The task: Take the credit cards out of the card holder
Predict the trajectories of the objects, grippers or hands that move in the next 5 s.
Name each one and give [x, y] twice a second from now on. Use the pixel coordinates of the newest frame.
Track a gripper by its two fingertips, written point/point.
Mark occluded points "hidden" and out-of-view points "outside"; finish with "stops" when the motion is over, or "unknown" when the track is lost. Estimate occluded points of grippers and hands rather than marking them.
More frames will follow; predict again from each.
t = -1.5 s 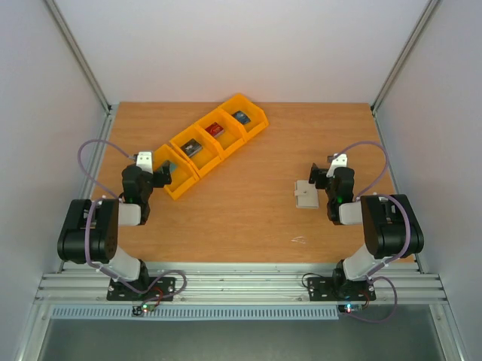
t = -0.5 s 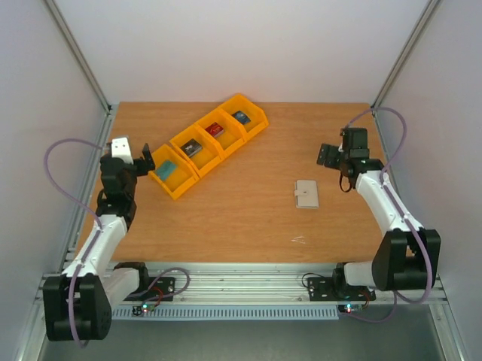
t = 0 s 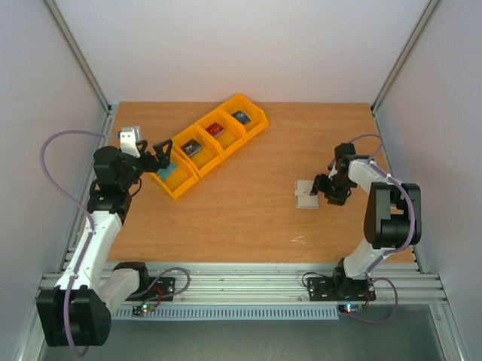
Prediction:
beige card holder: [307, 194] [302, 191] [297, 187] [276, 185] [226, 186] [224, 153] [227, 132] [234, 128] [233, 168] [226, 185] [223, 184]
robot's left gripper: [147, 141]/[171, 141] [151, 145]/[175, 146] [155, 145]/[177, 147] [199, 158]/[211, 174] [211, 174]/[215, 189] [215, 167]/[216, 169] [214, 133]/[214, 135] [211, 125]/[219, 144] [203, 155]/[212, 182] [219, 186]/[220, 201] [221, 187]/[221, 189]
robot's right gripper: [310, 193]/[326, 195] [306, 195]/[315, 197] [307, 195]/[307, 195] [270, 175]/[270, 175] [235, 184]/[235, 184] [238, 176]/[241, 155] [238, 141]/[244, 117] [243, 136]/[243, 135] [247, 179]/[246, 178] [237, 187]/[237, 185] [236, 184]/[235, 181]

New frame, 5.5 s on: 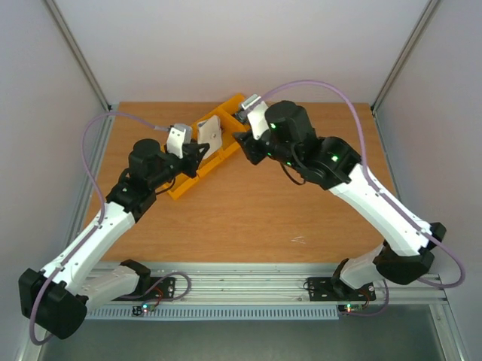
beige card holder: [210, 136] [209, 129] [209, 129] [217, 131] [228, 126] [230, 128] [230, 128] [230, 127] [231, 130] [236, 140] [240, 150]
robot's left gripper: [207, 144]/[209, 145] [210, 138]/[211, 138] [210, 138]/[212, 139] [213, 141]/[214, 141] [224, 134]/[225, 136] [227, 137]/[227, 138] [227, 140]/[227, 141] [228, 137]/[228, 139] [228, 136]/[229, 138] [227, 135]/[227, 137] [235, 157]/[235, 159]
robot's right gripper: [233, 136]/[243, 121] [207, 133]/[212, 126] [215, 127]/[215, 127] [256, 141]/[264, 133] [256, 142]/[260, 126] [250, 149]/[250, 132] [244, 157]/[244, 139] [244, 150]/[244, 134] [249, 147]/[247, 131] [249, 142]/[246, 128] [259, 148]/[259, 121]

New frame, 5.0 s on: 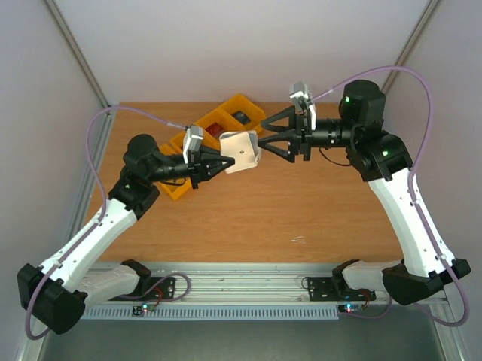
beige card holder: [240, 151] [239, 155] [237, 155] [237, 156] [238, 155] [237, 156] [250, 145] [231, 147] [225, 145] [223, 147] [217, 151]
robot's left gripper: [235, 158]/[235, 160] [233, 161]/[234, 163] [233, 162]/[233, 164] [233, 162]/[233, 163] [233, 162]/[233, 163] [233, 162]/[233, 163] [209, 139]/[229, 153] [201, 140]/[225, 153] [193, 144]/[207, 147] [207, 148]/[218, 161] [214, 160]/[214, 160]
robot's right gripper: [259, 147]/[259, 121] [252, 146]/[253, 128] [244, 157]/[244, 139] [248, 152]/[247, 140] [249, 145]/[248, 133] [242, 152]/[242, 149] [252, 139]/[253, 138] [231, 144]/[232, 144] [233, 145]/[234, 144] [234, 147]/[235, 146] [231, 151]/[231, 145]

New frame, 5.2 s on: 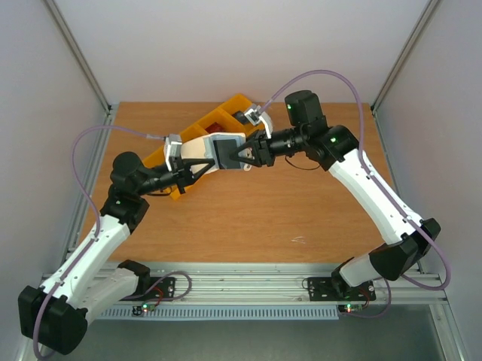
beige card holder: [215, 153] [230, 144] [231, 145] [216, 154] stops
black credit card: [227, 153] [241, 144] [240, 146] [223, 156] stops
robot's left gripper: [214, 160]/[215, 160] [192, 144]/[206, 149] [216, 160]/[221, 165] [213, 155]/[217, 159] [216, 156]/[218, 158] [218, 159]/[218, 160] [217, 161]/[217, 161] [217, 161]/[217, 161] [217, 161]/[217, 161] [216, 158]/[216, 159] [215, 155]/[215, 155]
robot's right gripper: [230, 157]/[231, 149] [241, 145]/[241, 144] [236, 155]/[237, 154] [225, 157]/[226, 156] [222, 157]/[222, 156] [225, 160]/[226, 149] [232, 161]/[232, 152] [234, 160]/[234, 155] [234, 160]/[234, 158] [234, 161]/[234, 160] [236, 163]/[235, 157]

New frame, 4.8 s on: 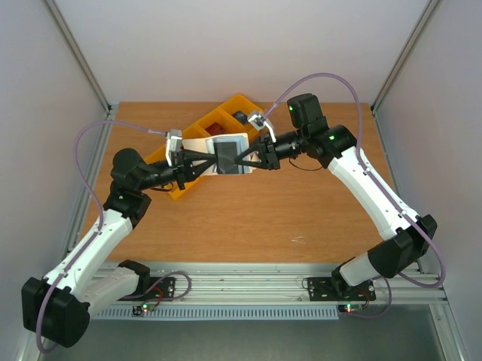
beige card holder: [217, 154] [218, 153] [224, 150] [245, 150] [258, 150] [256, 152] [254, 168] [248, 199] [253, 204] stops
black credit card: [227, 157] [225, 155] [219, 153] [206, 155] [207, 169] [216, 178] [218, 163] [225, 147] [231, 158] [235, 166] [238, 173]
robot's left gripper: [216, 157]/[216, 157] [214, 154]/[214, 154] [209, 153]/[209, 153] [201, 154]/[201, 154] [202, 182]/[202, 182] [209, 185]/[209, 185] [212, 168]/[212, 168] [218, 152]/[218, 152] [222, 163]/[222, 163] [229, 175]/[229, 175] [229, 176]/[229, 176]
robot's right gripper: [235, 161]/[235, 159] [237, 159]/[237, 159] [243, 157]/[243, 157] [266, 149]/[267, 149] [266, 153]/[267, 153] [265, 153]/[265, 153] [262, 169]/[262, 169] [257, 196]/[260, 197] [268, 159]/[282, 153] [242, 153]/[244, 149] [235, 159]/[237, 157]

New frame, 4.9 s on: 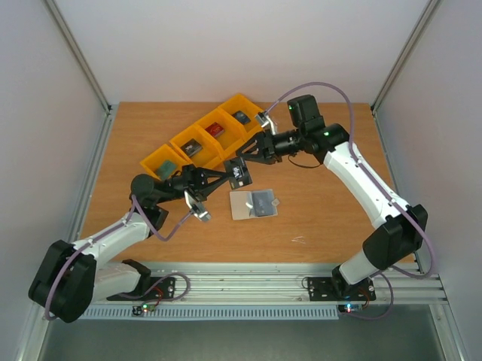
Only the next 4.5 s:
black credit card: [238, 172] [239, 172] [244, 149] [244, 124] [242, 120] [242, 138] [242, 157] [236, 179] [231, 184] [222, 167]
robot's left gripper: [229, 176]/[229, 176] [227, 173]/[230, 178] [236, 154]/[238, 168] [245, 138]/[245, 138] [214, 99]/[214, 99] [227, 110]/[227, 110] [198, 110]/[212, 125] [223, 172]/[224, 187] [224, 179]/[224, 182] [222, 171]/[222, 171]
robot's right gripper: [237, 156]/[240, 154] [238, 155]/[238, 155] [253, 124]/[253, 124] [253, 120]/[253, 120] [260, 116]/[268, 93] [245, 117]/[245, 106] [255, 130]/[255, 130] [238, 181]/[238, 181] [234, 181]/[234, 181] [238, 189]/[238, 156]

